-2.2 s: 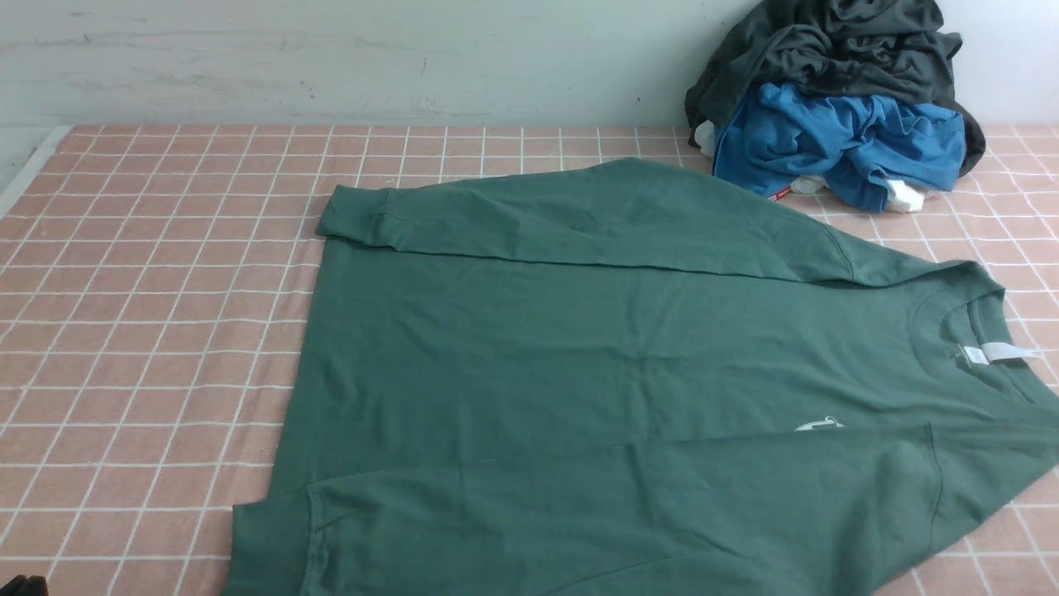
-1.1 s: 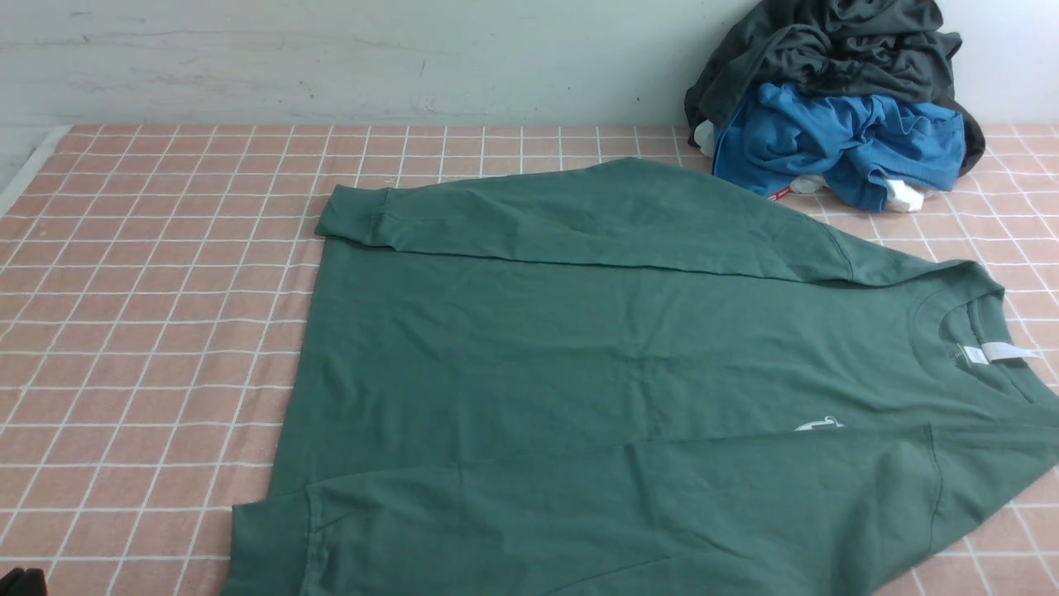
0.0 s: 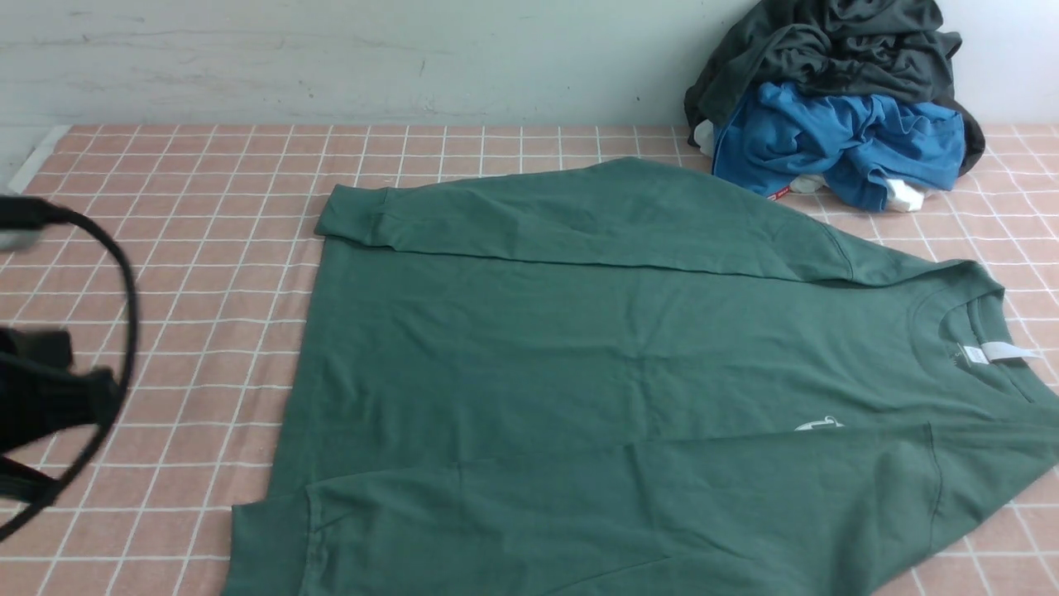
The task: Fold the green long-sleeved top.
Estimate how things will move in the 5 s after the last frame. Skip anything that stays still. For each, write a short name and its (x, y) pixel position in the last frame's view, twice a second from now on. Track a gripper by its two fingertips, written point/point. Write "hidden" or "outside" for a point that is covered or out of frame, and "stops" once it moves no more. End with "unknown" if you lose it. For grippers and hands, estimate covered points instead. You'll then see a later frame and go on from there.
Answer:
robot's left gripper: (60, 335)/(60, 335) (185, 529)/(234, 524) (261, 499)/(268, 499) (281, 437)/(282, 437) (242, 523)/(284, 521) (261, 464)/(265, 464) (268, 416)/(272, 417) (244, 474)/(248, 475) (251, 477)/(267, 479) (248, 471)/(262, 472) (251, 488)/(280, 488)
robot's right gripper: outside (979, 516)/(979, 516) (963, 497)/(963, 497) (962, 493)/(962, 493) (952, 489)/(952, 489) stops

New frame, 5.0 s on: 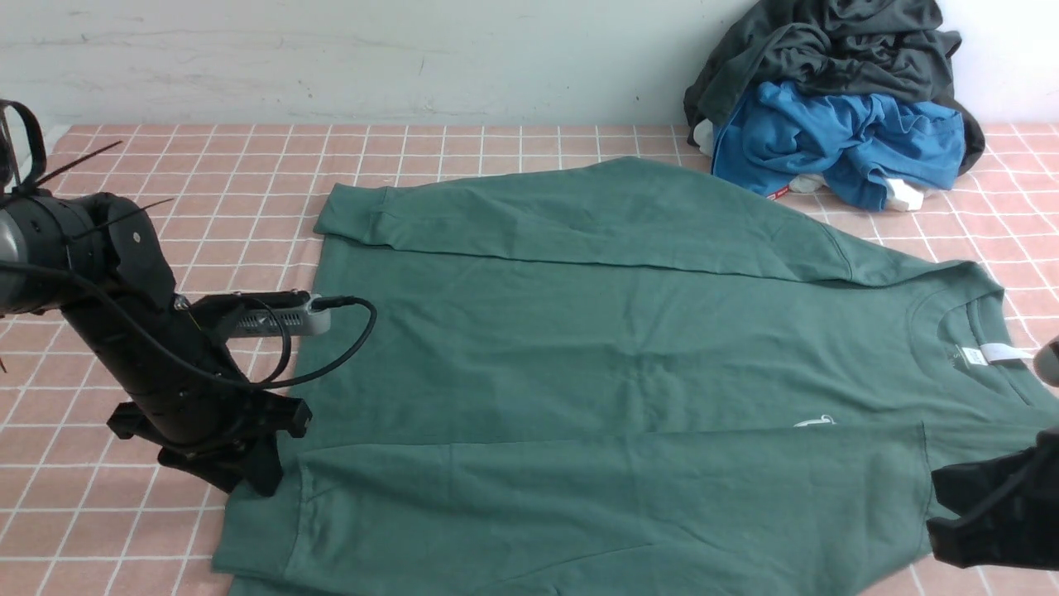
green long-sleeved top: (624, 397) (639, 377) (634, 381) (624, 392) (624, 392) (624, 392) (622, 389) (617, 382) stops
robot's left gripper: (251, 488)/(280, 488) (308, 323)/(313, 324) (260, 430)/(265, 431) (237, 432)/(260, 438) (230, 420)/(256, 424) (234, 458)/(279, 454) (269, 411)/(270, 411) (347, 135)/(349, 135) (322, 259)/(338, 260) (313, 208)/(347, 206) (349, 199)/(351, 199)
robot's right gripper: (948, 485)/(948, 485) (947, 484)/(947, 484) (946, 483)/(946, 483) (945, 483)/(945, 483) (944, 483)/(944, 483) (937, 484)/(937, 484) (937, 484)/(937, 484) (946, 482)/(946, 482) (947, 480)/(947, 480) (919, 495)/(923, 494) (916, 483)/(924, 480)

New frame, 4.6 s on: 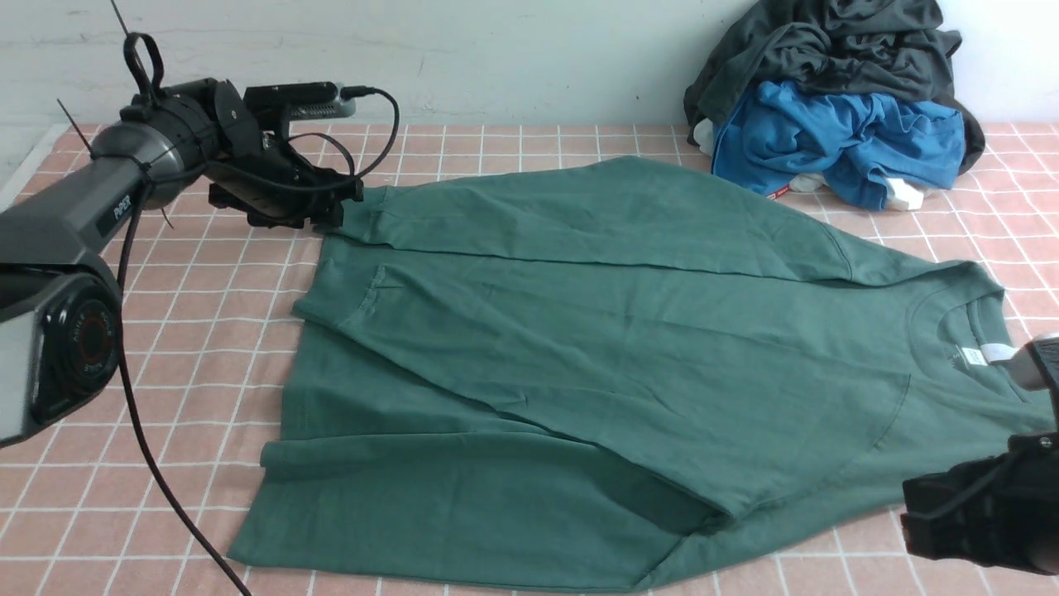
robot's left gripper: (318, 219)/(350, 217) (352, 182)/(353, 182) (323, 157)/(325, 157) (256, 353)/(269, 357) (226, 256)/(257, 262) (169, 256)/(205, 263) (178, 332)/(212, 339) (178, 332)/(212, 339) (178, 335)/(212, 342) (210, 343)/(216, 345) (226, 355)/(226, 355)
robot's right gripper: (915, 497)/(922, 496) (919, 482)/(927, 480) (930, 466)/(938, 463) (940, 449)/(949, 447) (905, 392)/(944, 382) (821, 296)/(871, 287) (805, 299)/(837, 291) (840, 290)/(841, 289) (880, 273)/(884, 272) (828, 319)/(857, 314) (880, 276)/(882, 276)

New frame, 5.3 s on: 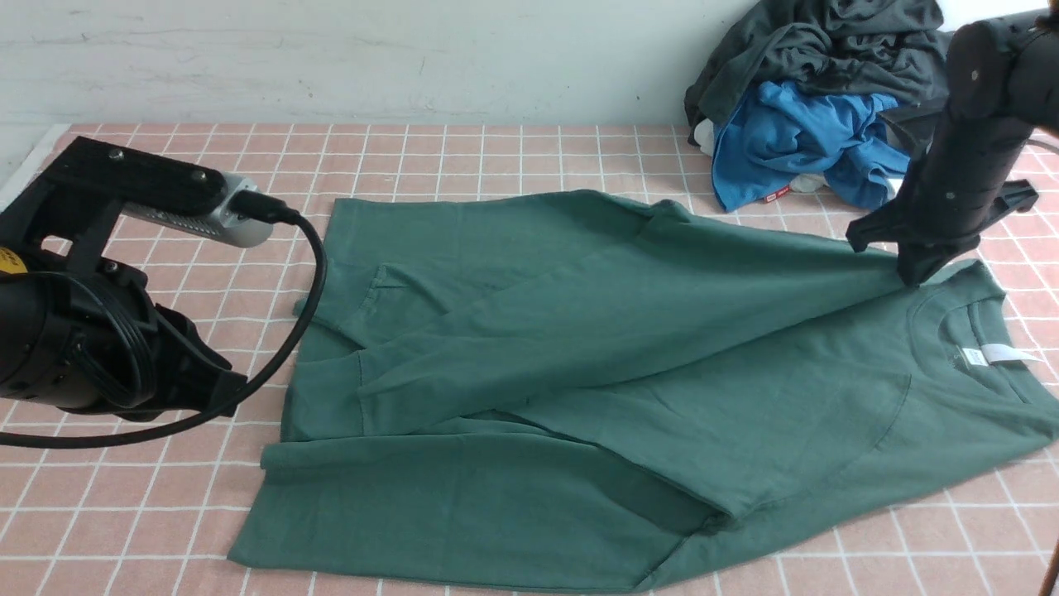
green long-sleeved top: (616, 392) (616, 392) (616, 392) (616, 392) (618, 391) (621, 390) (612, 396) (606, 394) (583, 379) (572, 361) (574, 336)
robot's left gripper: (225, 380)/(225, 380) (230, 372)/(236, 375) (313, 501)/(312, 559) (278, 540)/(272, 582) (260, 553)/(260, 556) (250, 531)/(250, 532) (210, 524)/(210, 524) (220, 523)/(220, 523) (192, 519)/(192, 519) (185, 388)/(185, 388) (242, 235)/(243, 236)
robot's right gripper: (904, 278)/(906, 278) (884, 206)/(919, 202) (854, 166)/(886, 162) (831, 196)/(861, 187) (828, 192)/(857, 182) (813, 206)/(820, 197) (924, 486)/(925, 475) (909, 523)/(894, 464) (933, 453)/(933, 448) (912, 320)/(913, 318) (812, 254)/(813, 253)

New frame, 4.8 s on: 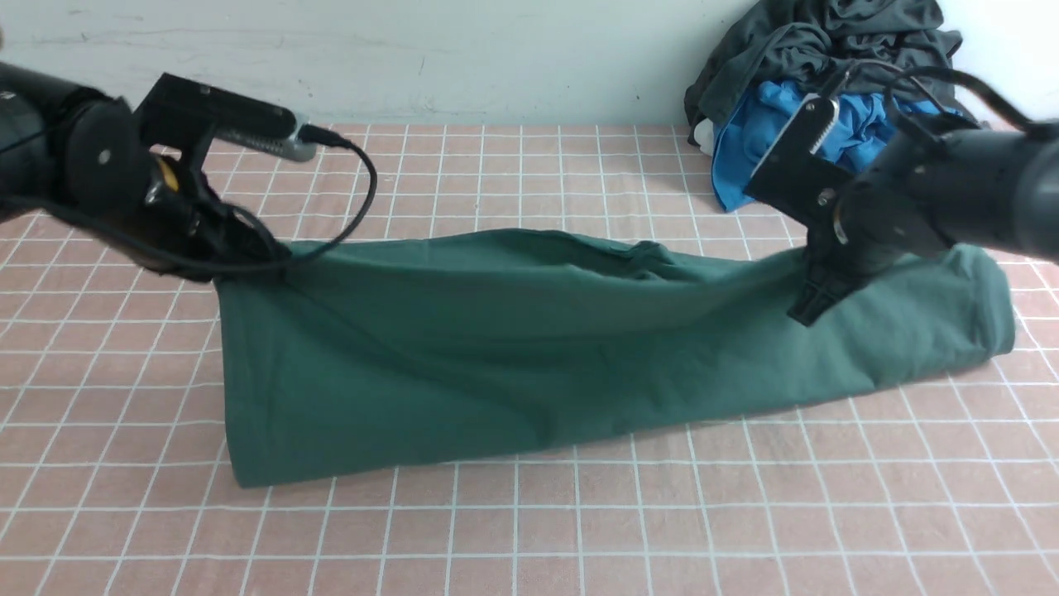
green long-sleeved top: (572, 346) (576, 315) (579, 317) (579, 318) (579, 318) (612, 315) (741, 306) (592, 328) stops
robot's left gripper: (228, 265)/(230, 265) (261, 235)/(270, 237) (187, 86)/(229, 96) outside (69, 408)/(69, 408) (57, 378)/(57, 378) (99, 363)/(99, 363) (107, 359)/(107, 359) (110, 359)/(110, 359) (163, 322)/(163, 322) (72, 310)/(72, 310)
robot's right gripper: (828, 262)/(828, 261) (791, 254)/(802, 246) (832, 166)/(865, 148) (940, 214)/(968, 212) (925, 316)/(984, 324) (994, 273)/(1001, 273) (1033, 120)/(1042, 120) (470, 229)/(476, 227) (410, 252)/(452, 222) (438, 334)/(444, 331) outside

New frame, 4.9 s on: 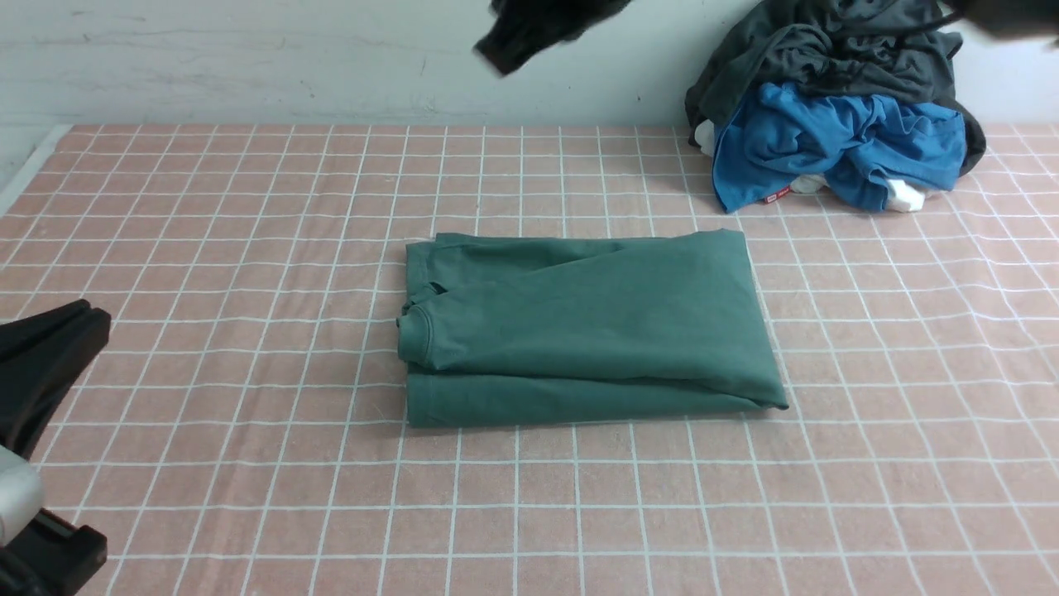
robot's left gripper: (95, 320)/(95, 320) (72, 320)/(72, 320) (73, 320)/(73, 320) (79, 325)/(79, 325) (87, 331)/(87, 331) (89, 332)/(89, 332) (20, 389)/(20, 389) outside outside stops
robot's right gripper: outside outside (1035, 341)/(1035, 341) (1002, 552)/(1002, 552) outside stops

